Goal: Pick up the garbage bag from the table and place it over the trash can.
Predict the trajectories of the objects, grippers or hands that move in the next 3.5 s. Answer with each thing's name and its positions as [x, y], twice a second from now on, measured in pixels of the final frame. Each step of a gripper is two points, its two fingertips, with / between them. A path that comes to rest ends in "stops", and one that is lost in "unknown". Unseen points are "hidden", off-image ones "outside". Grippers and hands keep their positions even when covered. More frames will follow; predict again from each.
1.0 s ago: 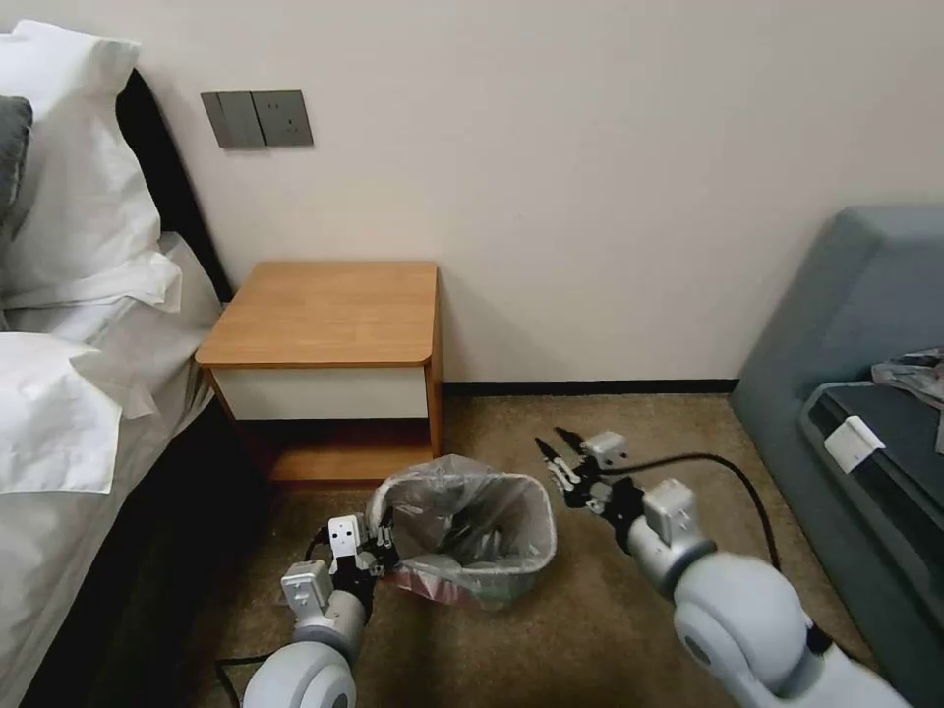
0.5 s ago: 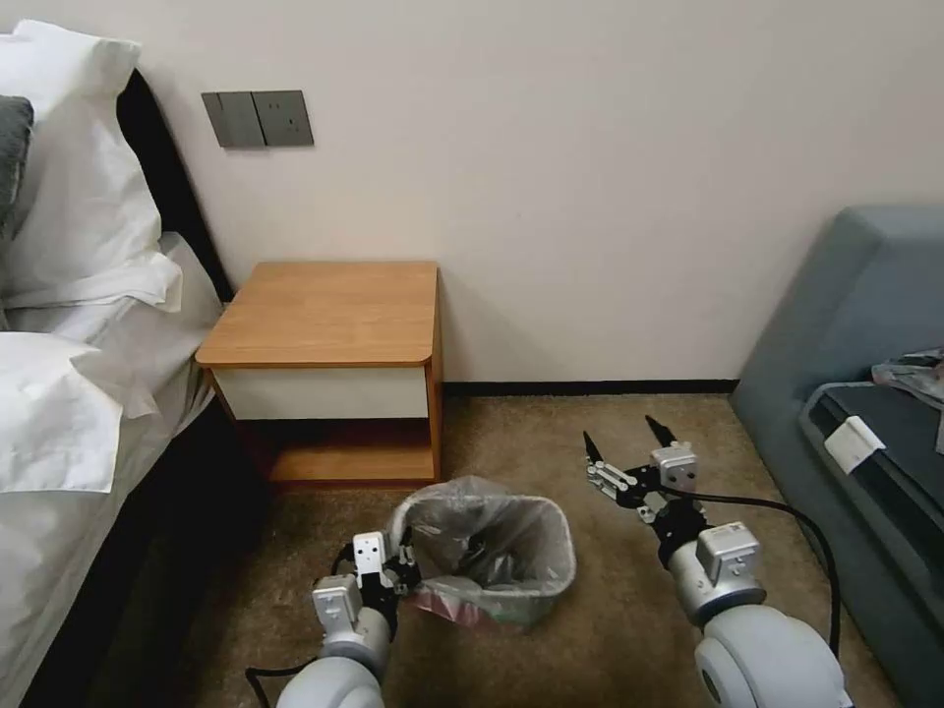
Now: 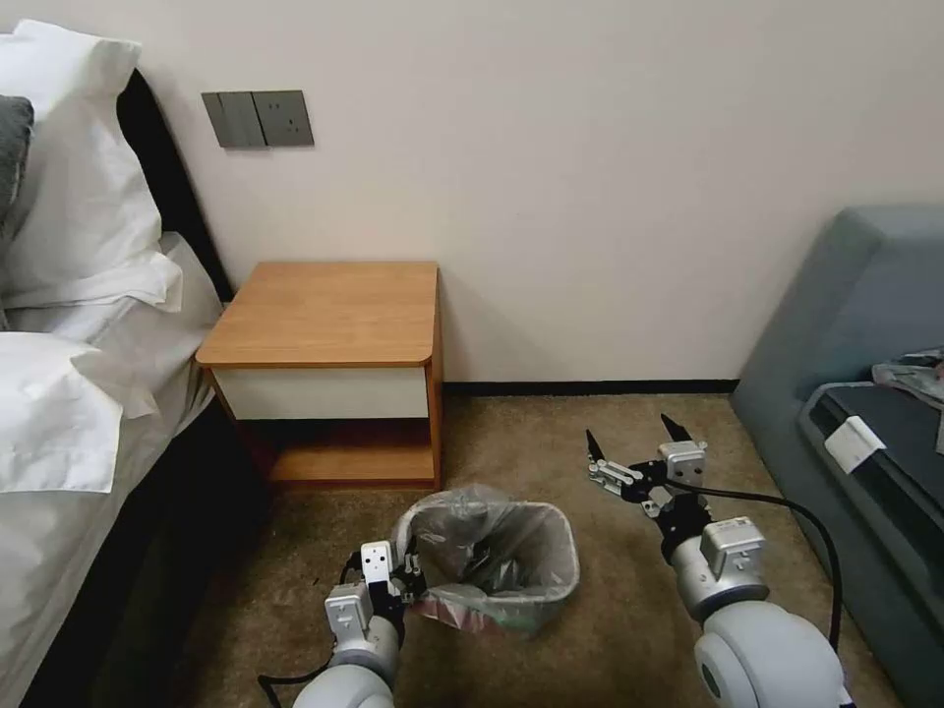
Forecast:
small gray trash can: [490, 565] [482, 555] stops
translucent plastic garbage bag: [487, 561] [478, 548] [474, 540] stops
robot's left gripper: [408, 535]/[416, 534] [379, 531]/[423, 525] [344, 516]/[408, 508] [323, 493]/[395, 494] [250, 520]/[331, 513] [245, 545]/[332, 537] stops
robot's right gripper: [661, 419]/[588, 434] [672, 425]/[598, 436] [679, 440]/[605, 447] [712, 489]/[635, 490] [763, 528]/[681, 524] [774, 545]/[687, 542] stops

